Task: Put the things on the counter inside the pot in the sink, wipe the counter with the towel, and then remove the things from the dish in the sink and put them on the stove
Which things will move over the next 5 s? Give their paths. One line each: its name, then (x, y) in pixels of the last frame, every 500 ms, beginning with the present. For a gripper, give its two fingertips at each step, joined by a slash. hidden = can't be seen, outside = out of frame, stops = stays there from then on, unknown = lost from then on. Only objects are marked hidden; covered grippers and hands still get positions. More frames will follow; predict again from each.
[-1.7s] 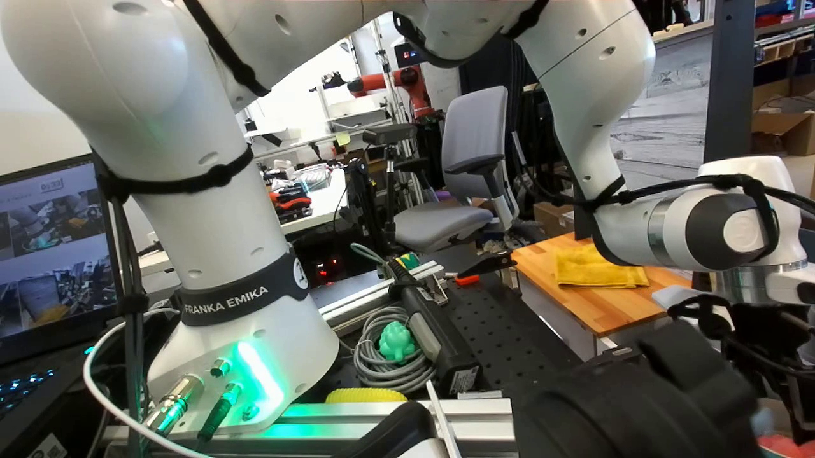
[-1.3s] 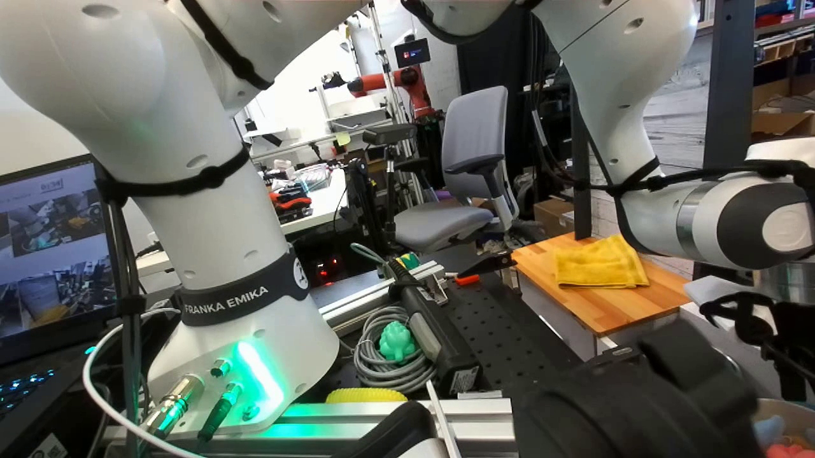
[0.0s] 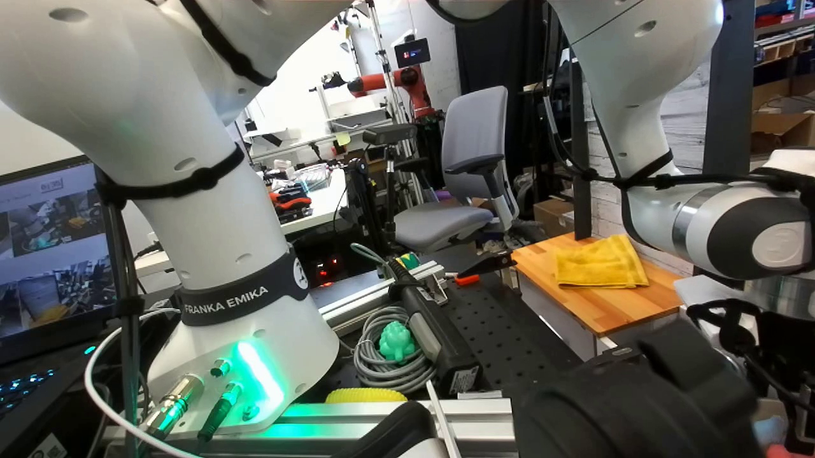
gripper: (798, 452)/(757, 399) outside/(785, 416) outside/(748, 409) (767, 454)/(753, 433) (769, 438)/(768, 437) outside outside outside outside outside/(814, 377) outside/(799, 393)

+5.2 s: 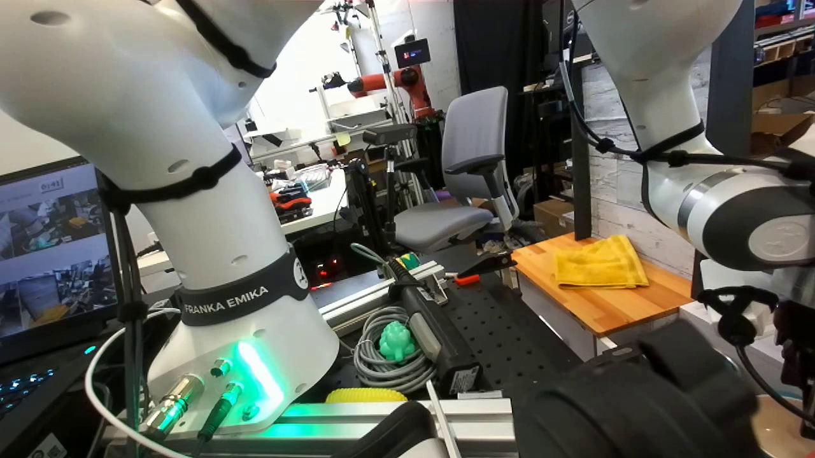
gripper: (813, 438)/(793, 389) outside/(797, 410) outside/(797, 414) outside/(814, 420) outside/(809, 388) outside/(784, 363) (803, 431)/(780, 403) (805, 453)/(776, 419) outside/(779, 430) outside/(775, 434) outside/(782, 447)

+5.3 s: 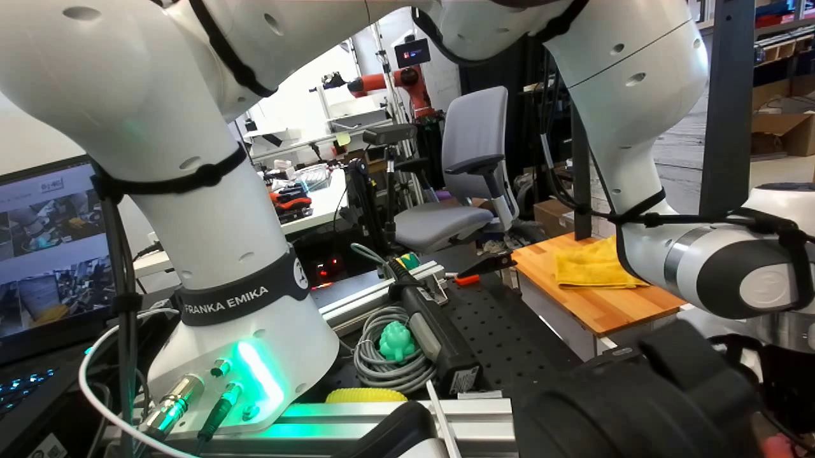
gripper: outside/(792, 454) outside outside outside outside outside outside outside outside/(779, 348) outside outside

